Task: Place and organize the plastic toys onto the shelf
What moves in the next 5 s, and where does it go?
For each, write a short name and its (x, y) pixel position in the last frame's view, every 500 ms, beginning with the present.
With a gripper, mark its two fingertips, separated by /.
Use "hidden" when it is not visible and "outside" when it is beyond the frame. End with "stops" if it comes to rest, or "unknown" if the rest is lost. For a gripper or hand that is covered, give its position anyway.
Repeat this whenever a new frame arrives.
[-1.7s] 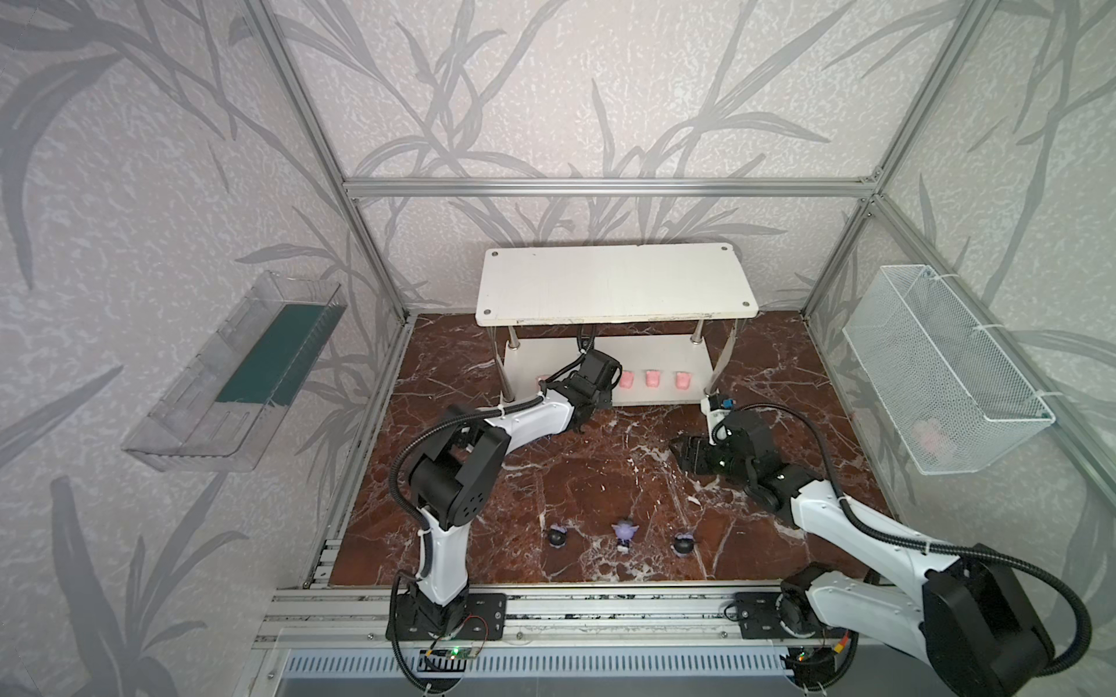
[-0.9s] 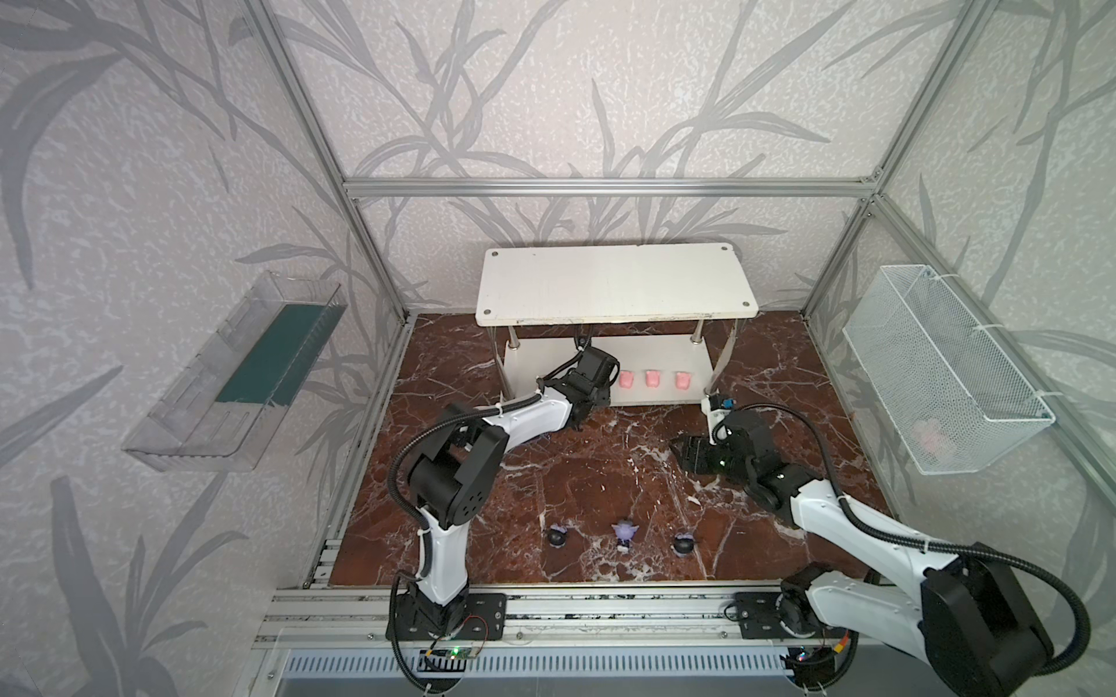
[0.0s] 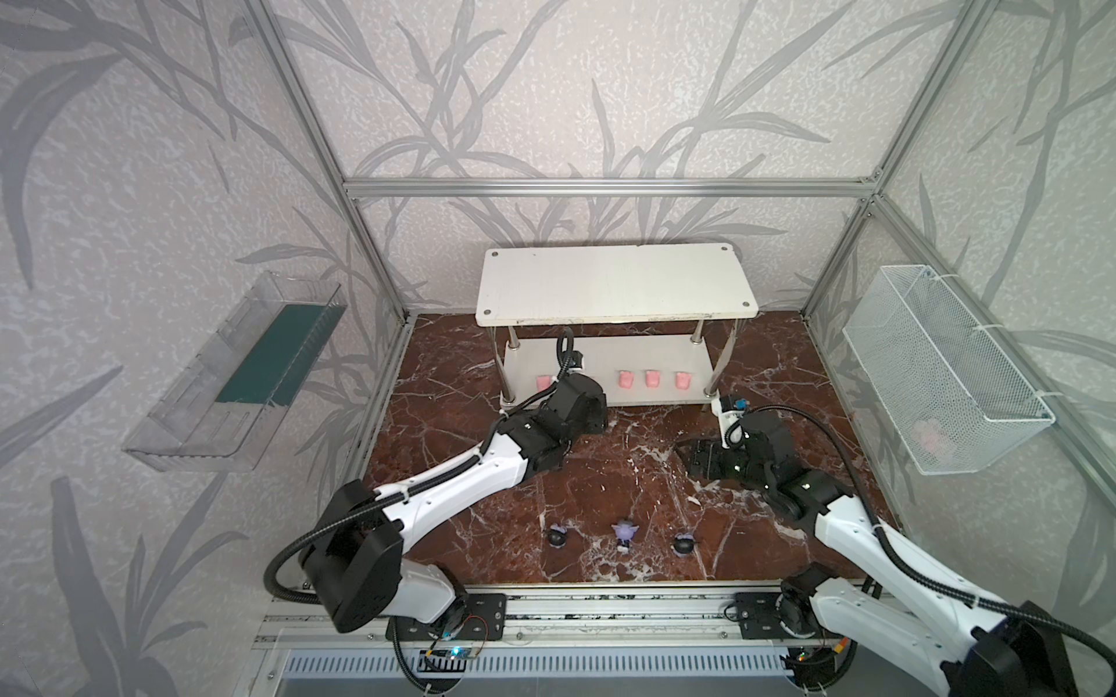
robot's left gripper: (575, 398)/(602, 398) (538, 413)/(569, 412) (516, 409)/(555, 405) (515, 406)/(554, 402) (514, 404)/(553, 400) (514, 404)/(552, 398) (514, 408)/(552, 403) (511, 426)/(548, 423) (507, 459)/(543, 457) (505, 465)/(541, 463) (499, 468)/(534, 464)
robot's right gripper: (676, 446)/(706, 445) (685, 486)/(717, 478) (674, 551)/(709, 532) (670, 548)/(701, 534) (670, 548)/(696, 537) (673, 546)/(690, 538) (677, 531)/(692, 522) (674, 449)/(689, 437) (700, 357)/(717, 346) (697, 314)/(713, 305) (688, 302)/(703, 295)

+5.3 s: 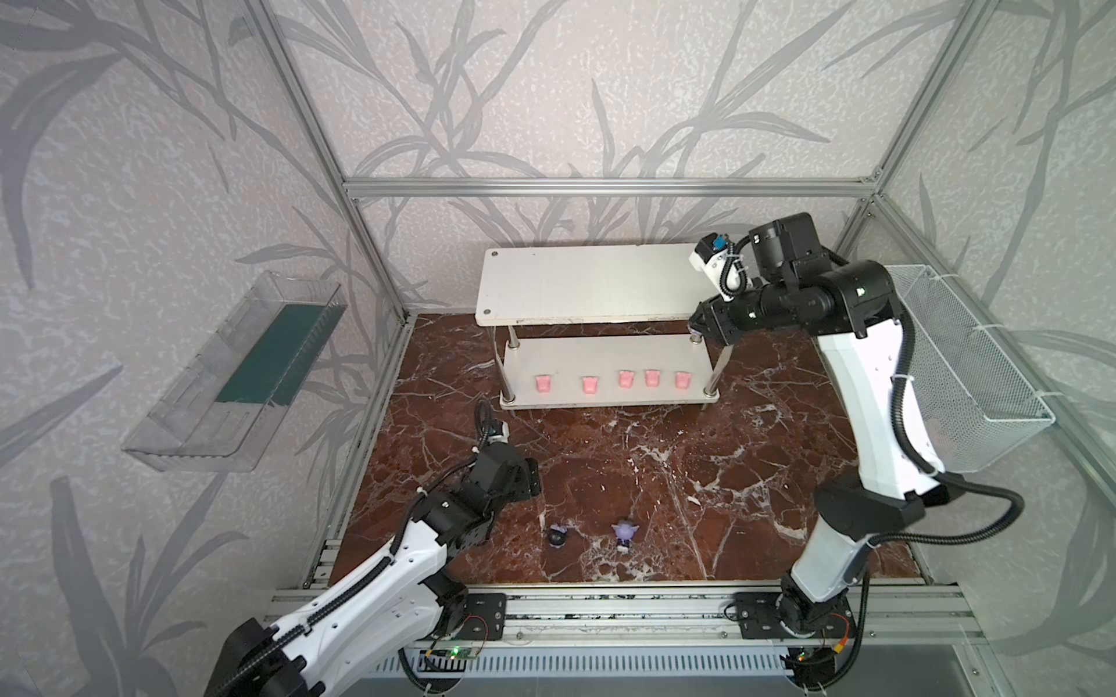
robot's right gripper: (689, 324)/(703, 315) (688, 455)/(701, 442) (660, 493)/(673, 483) (646, 495)/(658, 485) (641, 495)/(654, 485) (644, 503)/(661, 490) (640, 497)/(661, 482) stops

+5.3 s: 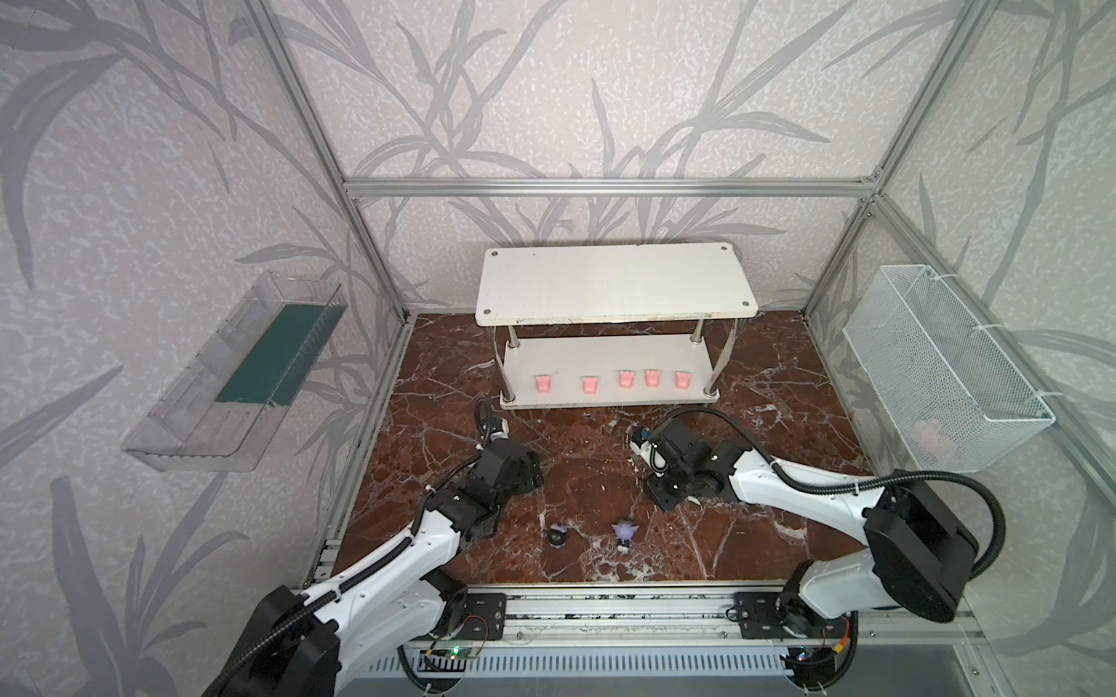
black and purple toy figure: hidden (647, 493) (644, 497) (636, 512) hidden hidden hidden (687, 537) (682, 557) stops
robot's right gripper: (645, 494)/(658, 483) (643, 494)/(655, 485) (642, 495)/(655, 486) (633, 508)/(653, 492) (641, 501)/(661, 489) (645, 495)/(659, 487) (663, 492)/(678, 484) (679, 552)/(693, 545) (673, 573)/(687, 568) stops

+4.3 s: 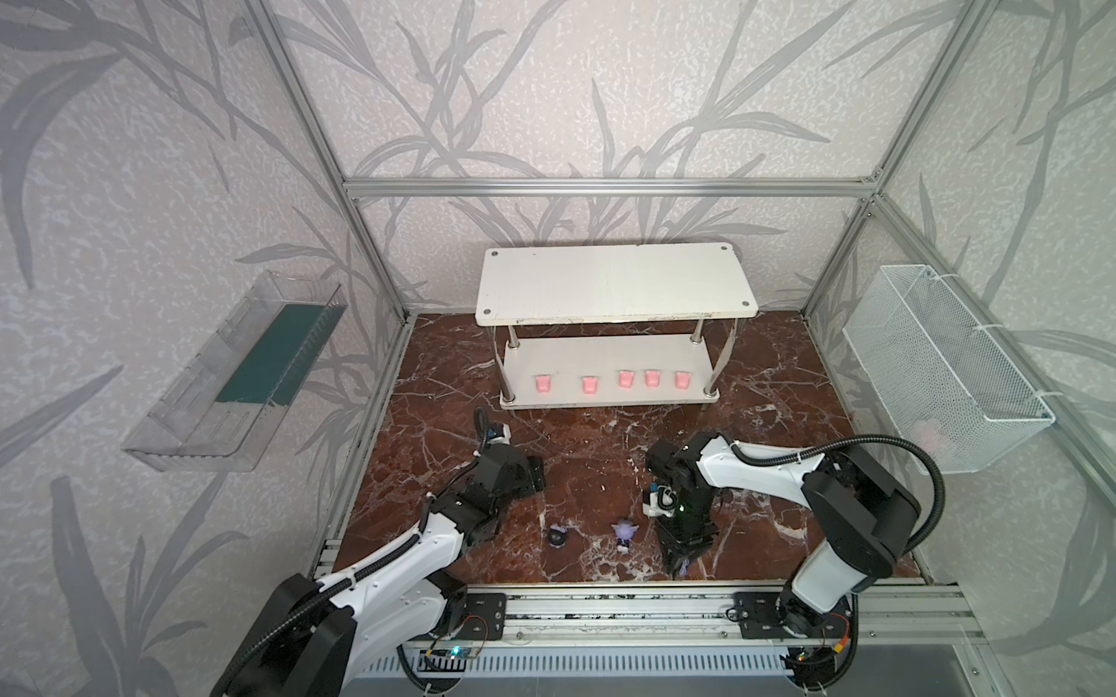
robot's left gripper: (508, 468)/(540, 461) (509, 470)/(540, 463) (509, 471)/(541, 463) (510, 470)/(541, 462) (509, 470)/(540, 461) (509, 470)/(540, 461) (508, 470)/(539, 461) (508, 469)/(539, 460) (524, 422)/(555, 421) (628, 475)/(653, 508) (660, 527)/(671, 574)
robot's right gripper: (669, 574)/(683, 569) (670, 578)/(683, 574) (665, 570)/(678, 566) (668, 571)/(681, 568) (670, 560)/(684, 556) (668, 551)/(682, 548) (664, 546)/(683, 542) (662, 534)/(681, 530) (684, 497)/(705, 493) (724, 485)/(746, 485) (766, 482)/(792, 488)

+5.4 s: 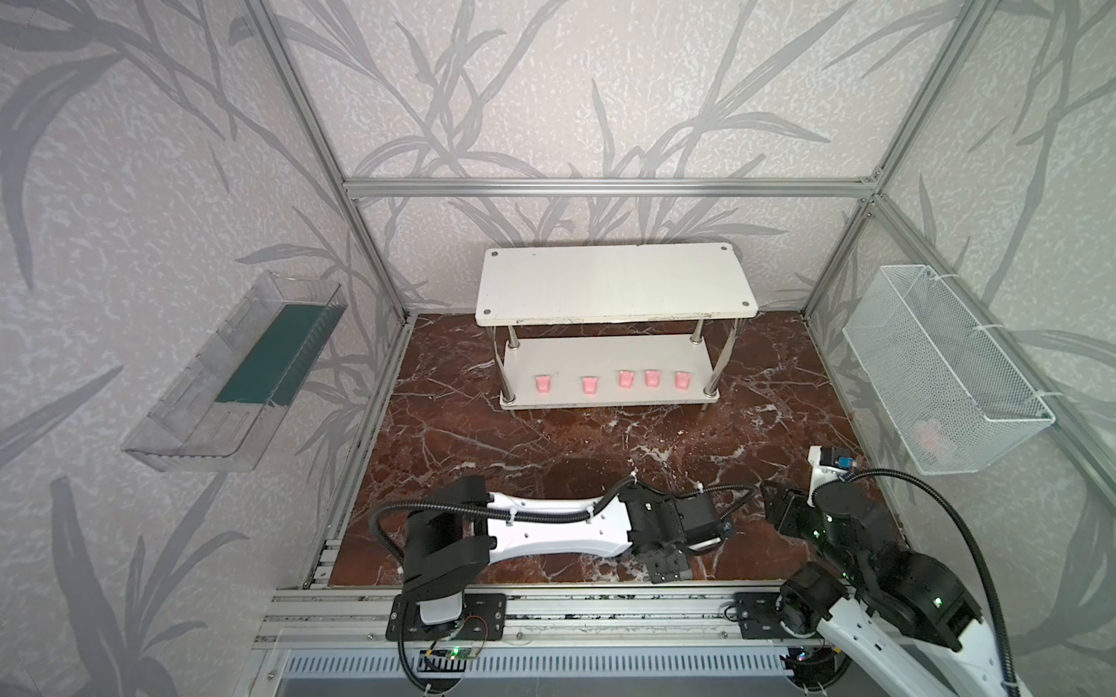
robot's left gripper: (667, 519)/(675, 566) (673, 524)/(682, 571) (671, 517)/(680, 560) (672, 510)/(682, 543) (672, 494)/(685, 523) (679, 511)/(689, 541) (677, 517)/(685, 544) (680, 521)/(684, 537) (677, 519)/(683, 539) (677, 521)/(681, 533) (673, 508)/(677, 519)

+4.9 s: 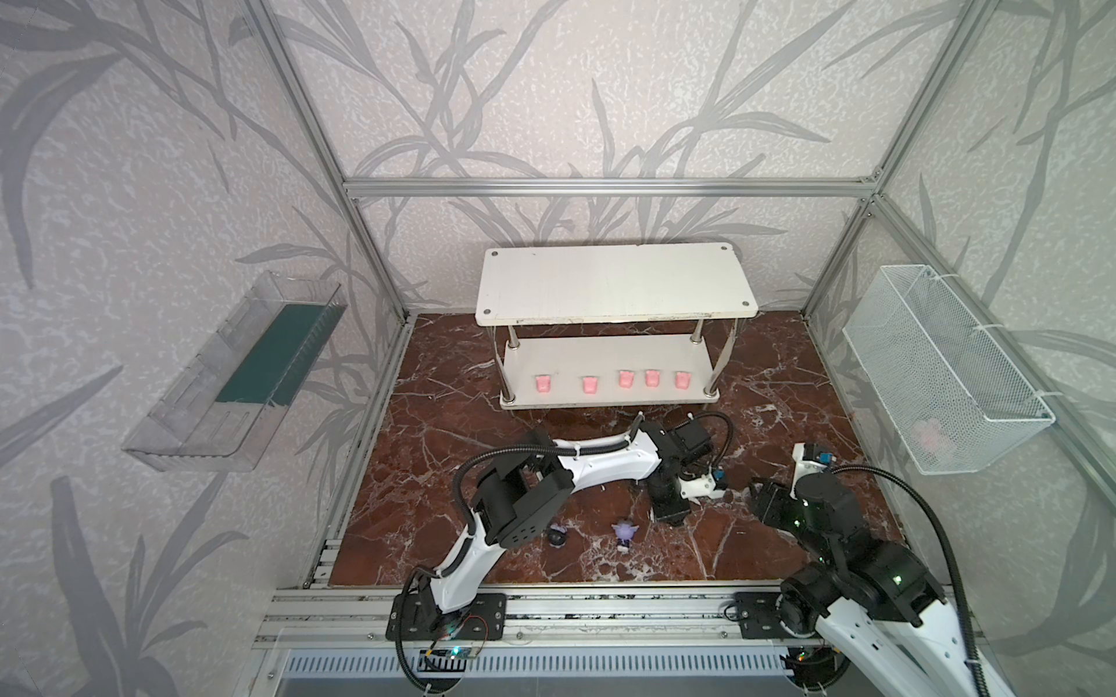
black and purple toy figure: hidden hidden hidden (609, 293) (564, 264) (538, 261) (529, 265) (522, 271) stops
robot's left gripper: (675, 512)/(678, 523) (677, 458)/(681, 470) (658, 354)/(666, 366) (617, 280)/(626, 291) (565, 247)/(572, 255) (538, 249)/(543, 255) (529, 249)/(532, 255) (525, 261)/(528, 266) stops
robot's right gripper: (751, 480)/(776, 488) (757, 475)/(781, 483) (748, 479)/(772, 487) (737, 480)/(760, 487) (728, 479)/(751, 486) (721, 477)/(743, 484) stops

